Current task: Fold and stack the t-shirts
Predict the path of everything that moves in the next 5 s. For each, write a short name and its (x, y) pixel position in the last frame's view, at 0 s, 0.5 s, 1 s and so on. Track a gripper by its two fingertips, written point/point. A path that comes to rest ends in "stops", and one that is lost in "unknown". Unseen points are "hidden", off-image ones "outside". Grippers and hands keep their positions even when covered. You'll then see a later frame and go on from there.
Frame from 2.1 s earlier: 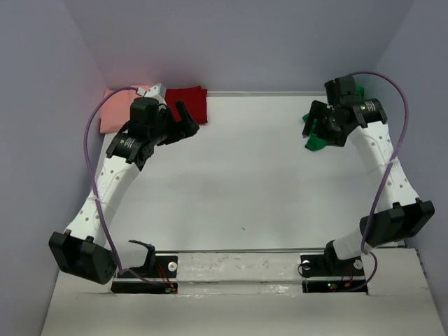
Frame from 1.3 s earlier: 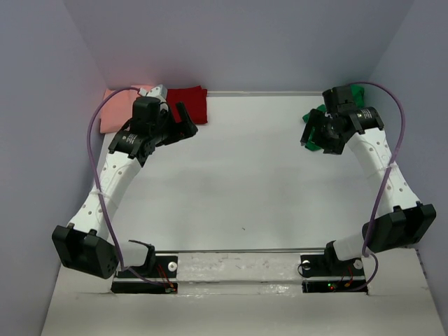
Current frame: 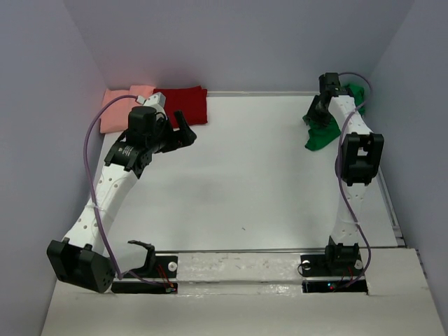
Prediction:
green t-shirt: (335, 118) (335, 118) (335, 118) (335, 118) (335, 118) (333, 118) (321, 118) (242, 145) (243, 159) (256, 161) (289, 129)
robot's right gripper: (311, 124)/(319, 127) (321, 127)/(327, 129) (318, 130)/(327, 133) (316, 134)/(324, 137) (317, 131)/(321, 133) (318, 133)/(318, 133) (305, 128)/(305, 128) (219, 148)/(219, 148) (264, 122)/(264, 122) (273, 113)/(273, 113) (328, 83)/(328, 83)

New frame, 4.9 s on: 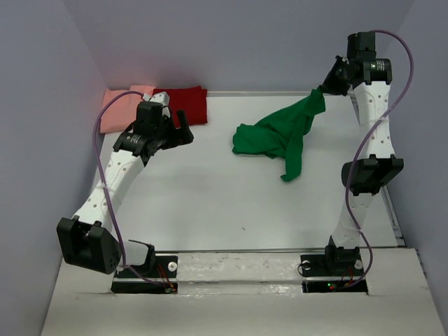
green t-shirt: (281, 133) (301, 124) (231, 158) (217, 137) (217, 205) stops
robot's left gripper: (170, 141)/(192, 136) (171, 141)/(192, 136) (155, 146)/(176, 138) (147, 147)/(169, 139) (150, 147)/(171, 139) (171, 163)/(191, 155) (179, 191)/(197, 181) (178, 195)/(197, 187) (176, 214)/(197, 215) (212, 223)/(229, 239) (201, 219)/(218, 234)
robot's right gripper: (322, 90)/(322, 90) (318, 74)/(318, 74) (194, 139)/(194, 139) (281, 51)/(281, 52) (257, 81)/(259, 98) (234, 163)/(250, 166) (239, 189)/(255, 187) (228, 205)/(243, 198) (230, 172)/(245, 170) (227, 171)/(242, 169) (232, 163)/(247, 162)

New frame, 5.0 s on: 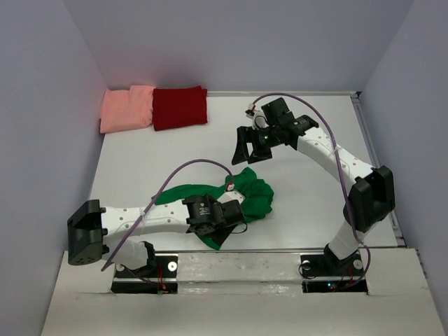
robot's left gripper: (200, 220)/(217, 235) (196, 227)/(210, 239) (197, 229)/(209, 240) (199, 230)/(206, 236) (204, 234)/(205, 234) (204, 229)/(204, 229) (201, 208)/(201, 208) (184, 199)/(184, 199) (182, 209)/(182, 209) (190, 208)/(190, 208) (191, 208)/(191, 208)
robot's right gripper: (233, 162)/(247, 162) (235, 162)/(249, 162) (236, 162)/(250, 163) (236, 163)/(251, 163) (237, 162)/(252, 163) (237, 162)/(252, 163) (237, 157)/(252, 158) (238, 165)/(252, 166) (228, 176)/(240, 173) (217, 168)/(228, 166) (205, 173)/(215, 169)

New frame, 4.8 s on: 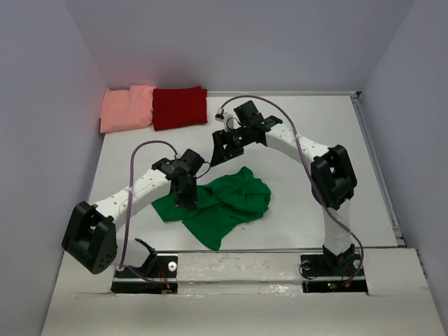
robot's left gripper: (191, 208)/(191, 208) (190, 208)/(190, 208) (188, 207)/(188, 207) (188, 206)/(188, 206) (188, 204)/(188, 204) (187, 203)/(187, 203) stops
robot's right gripper: (211, 165)/(220, 161) (203, 181)/(211, 176) (203, 191)/(209, 187) (204, 193)/(210, 189) (208, 193)/(214, 186) (205, 177)/(211, 169) (201, 188)/(206, 179) (198, 188)/(202, 180) (198, 192)/(201, 185) (199, 189)/(199, 188) (203, 176)/(203, 176)

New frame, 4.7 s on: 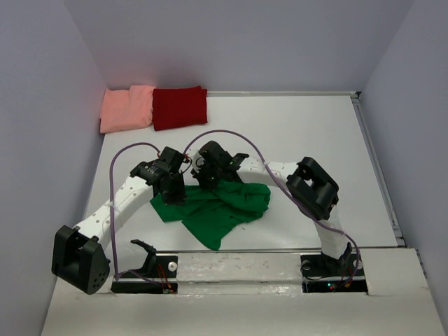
green t-shirt: (215, 206) (216, 203) (217, 201) (217, 195) (210, 185) (199, 180) (195, 182) (195, 177) (195, 165) (194, 146) (203, 138)
robot's left gripper: (184, 204)/(184, 204) (185, 201)/(185, 201) (185, 192)/(185, 192) (182, 165)/(182, 165) (165, 147)/(165, 147) (142, 148)/(142, 148) (135, 149)/(135, 149) (135, 148)/(135, 148) (144, 125)/(144, 125) (134, 97)/(134, 97) (90, 74)/(90, 74)
robot's right gripper: (200, 187)/(200, 187) (206, 155)/(206, 155) (231, 139)/(231, 139) (261, 126)/(261, 126) (285, 123)/(285, 123) (295, 133)/(295, 133) (296, 149)/(296, 149) (285, 112)/(285, 112) (269, 102)/(269, 102) (273, 91)/(273, 91) (305, 72)/(305, 72)

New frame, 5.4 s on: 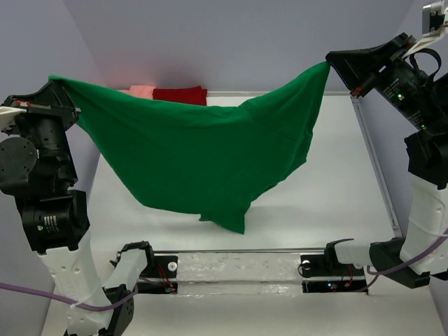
green t-shirt: (203, 147) (197, 160) (213, 144) (241, 136) (257, 190) (252, 236) (237, 205) (251, 185) (257, 221) (246, 256) (224, 229)
robot's left gripper: (59, 74)/(59, 74) (125, 115)/(125, 115) (137, 119)/(137, 119) (151, 122)/(151, 122) (139, 148)/(139, 148) (129, 158)/(129, 158) (127, 143)/(127, 143) (113, 130)/(113, 130) (88, 162)/(88, 162) (98, 153)/(98, 153) (149, 156)/(149, 156)
robot's right gripper: (330, 47)/(330, 47) (283, 91)/(283, 91) (272, 58)/(272, 58) (296, 65)/(296, 65) (351, 134)/(351, 134) (390, 182)/(390, 182) (331, 107)/(331, 107) (358, 98)/(358, 98) (433, 224)/(433, 224) (386, 167)/(386, 167) (291, 137)/(291, 137)

